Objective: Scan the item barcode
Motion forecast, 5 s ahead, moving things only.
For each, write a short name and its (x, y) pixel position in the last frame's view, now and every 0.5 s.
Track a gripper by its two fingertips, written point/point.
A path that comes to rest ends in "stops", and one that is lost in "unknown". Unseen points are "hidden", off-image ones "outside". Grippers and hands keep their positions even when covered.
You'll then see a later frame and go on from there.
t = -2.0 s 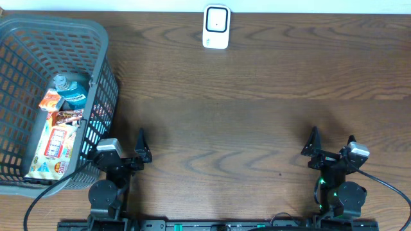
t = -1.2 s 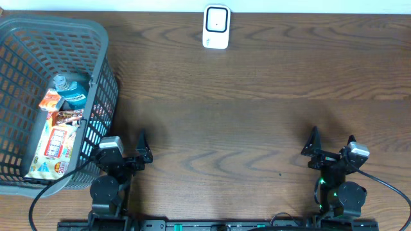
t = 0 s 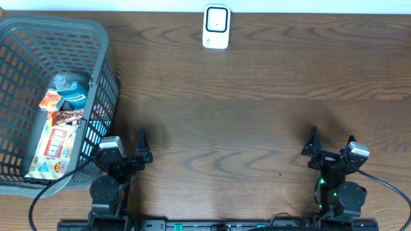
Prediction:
robot's left gripper: (110, 134)/(142, 131) (110, 134)/(142, 131) (110, 134)/(142, 131) (110, 134)/(142, 130) (110, 131)/(140, 126) (109, 118)/(139, 114) (127, 88)/(157, 90) (133, 61)/(164, 66) (99, 47)/(138, 49) (48, 47)/(98, 47) (19, 70)/(48, 39)

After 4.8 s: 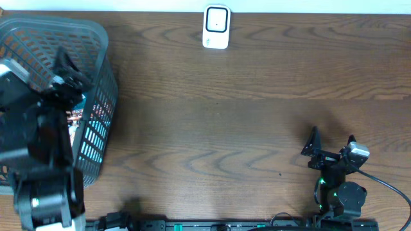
blue Listerine bottle: (72, 92) (71, 92) (71, 92) (79, 87) (83, 83) (83, 83) (84, 84) (85, 85) (83, 85) (72, 62) (58, 32)
robot's left gripper: (22, 71)/(59, 47) (25, 60)/(45, 27) (26, 74)/(25, 39) (70, 82)/(63, 50) (76, 85)/(67, 53) (68, 105)/(60, 72) (91, 100)/(82, 70) (94, 90)/(90, 79) (92, 86)/(89, 76) (69, 63)/(65, 53) (43, 33)/(39, 23)

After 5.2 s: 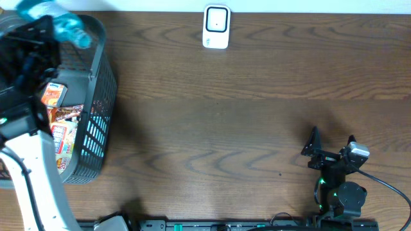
blue Listerine bottle: (53, 20) (159, 31) (225, 117) (228, 127) (229, 130) (229, 130) (230, 130) (218, 104) (217, 113) (223, 121) (227, 122)
robot's left gripper: (60, 28)/(57, 18) (146, 32)/(148, 23) (183, 63)/(187, 59) (195, 82)/(205, 75) (191, 115)/(206, 94) (205, 132)/(214, 107) (211, 135)/(214, 123) (201, 103)/(202, 96) (198, 113)/(202, 106) (207, 111)/(225, 98) (187, 86)/(216, 80)

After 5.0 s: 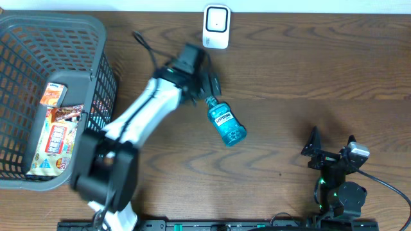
red candy bar: (74, 111) (74, 111) (74, 111) (74, 110) (76, 107) (68, 83) (41, 39) (111, 38) (165, 62) (190, 94) (192, 98)
robot's left gripper: (187, 86)/(216, 80) (51, 45)/(79, 19) (45, 114)/(49, 81) (82, 124)/(81, 98) (82, 108)/(82, 107) (68, 87)/(68, 86) (27, 40)/(27, 39) (122, 35)/(123, 34) (169, 66)/(170, 66) (193, 94)/(193, 93) (192, 104)/(193, 103)

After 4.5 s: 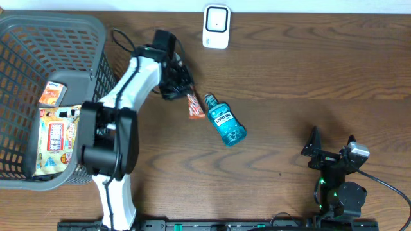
red candy bar: (190, 94) (192, 98) (194, 103) (196, 108) stops
pale yellow printed bag: (58, 140) (58, 140) (58, 140) (58, 140) (58, 140) (58, 140) (57, 140) (57, 140) (54, 125) (22, 50) (91, 53)
robot's left gripper: (193, 94)/(193, 93) (192, 104)/(193, 103) (190, 110)/(207, 107) (159, 53)/(189, 48) (10, 86)/(29, 50) (28, 135)/(60, 116) (32, 148)/(65, 135) (56, 144)/(65, 141) (46, 125)/(48, 123) (13, 52)/(16, 50) (118, 14)/(120, 14)

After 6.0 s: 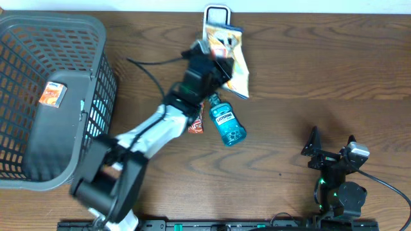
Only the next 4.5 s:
pale yellow printed bag: (228, 60) (239, 75) (259, 83) (269, 85) stops
robot's left gripper: (231, 62)/(232, 61) (242, 84)/(243, 82) (249, 96)/(257, 77) (251, 72)/(261, 59) (208, 66)/(235, 68) (54, 28)/(93, 16) (48, 102)/(69, 73) (61, 115)/(92, 100) (75, 122)/(104, 114) (99, 126)/(101, 126)

